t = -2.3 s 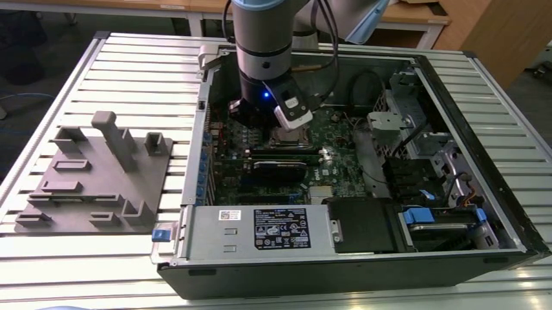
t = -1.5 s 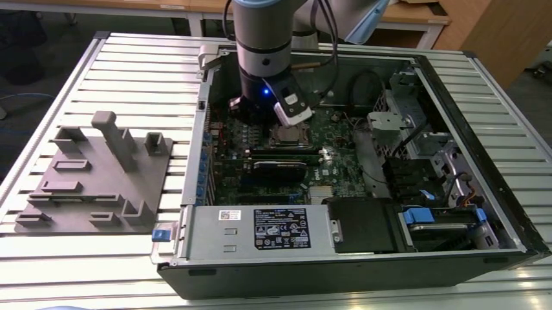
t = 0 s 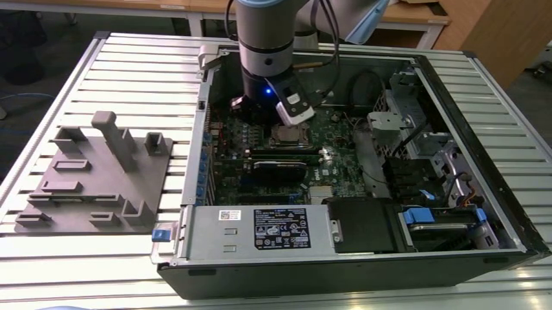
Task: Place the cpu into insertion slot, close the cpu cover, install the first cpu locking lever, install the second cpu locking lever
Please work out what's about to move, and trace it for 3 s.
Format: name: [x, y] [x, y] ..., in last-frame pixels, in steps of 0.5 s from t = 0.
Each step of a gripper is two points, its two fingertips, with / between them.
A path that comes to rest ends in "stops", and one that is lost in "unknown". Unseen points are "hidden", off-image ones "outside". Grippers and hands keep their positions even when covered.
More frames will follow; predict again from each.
gripper: [267, 135]/[267, 135] [269, 135]/[269, 135] [273, 135]/[273, 135] [276, 134]/[276, 134] [280, 131]/[279, 131] [287, 132]/[286, 132] [289, 132]/[289, 132]

